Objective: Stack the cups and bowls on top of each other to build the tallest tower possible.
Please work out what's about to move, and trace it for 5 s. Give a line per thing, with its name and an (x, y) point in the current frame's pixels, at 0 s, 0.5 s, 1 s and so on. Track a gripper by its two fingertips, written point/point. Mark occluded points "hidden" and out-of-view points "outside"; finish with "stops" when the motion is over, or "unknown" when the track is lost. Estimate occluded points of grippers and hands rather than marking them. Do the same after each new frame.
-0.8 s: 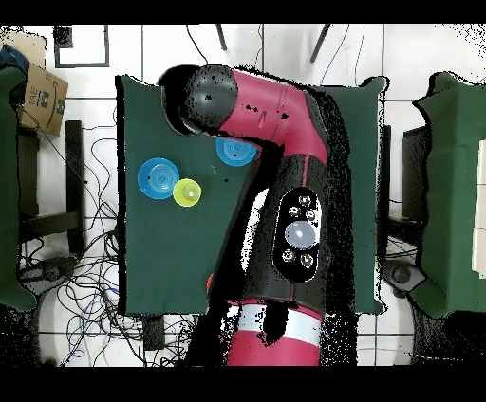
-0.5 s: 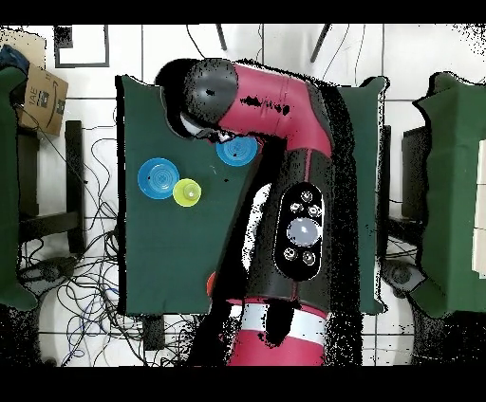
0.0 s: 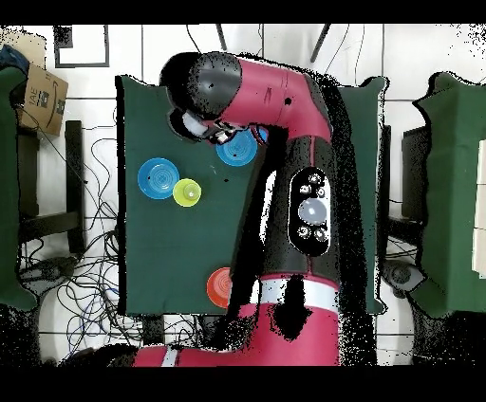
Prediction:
gripper: (206, 124)/(220, 137) (195, 128)/(210, 138) (202, 135)/(216, 144) (211, 133)/(224, 142) (210, 133)/(223, 140) (204, 135)/(217, 142) (201, 126)/(216, 134) (195, 121)/(210, 130) (179, 122)/(194, 132) (174, 126)/(189, 135) (176, 137)/(190, 146)

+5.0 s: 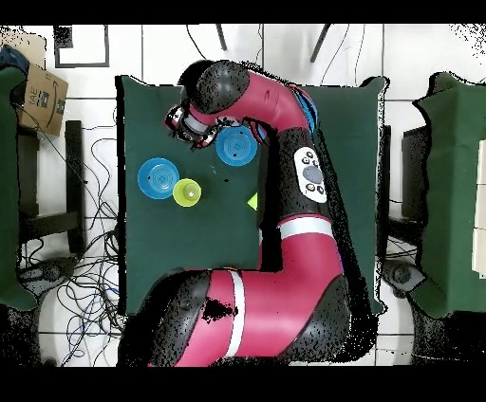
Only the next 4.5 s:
gripper: (176, 137)/(190, 146) (179, 144)/(192, 153) (176, 157)/(190, 166) (169, 153)/(183, 162) (173, 129)/(186, 139) (186, 125)/(198, 136) (178, 145)/(190, 157) (175, 153)/(186, 166) (193, 145)/(203, 158) (187, 138)/(195, 152)

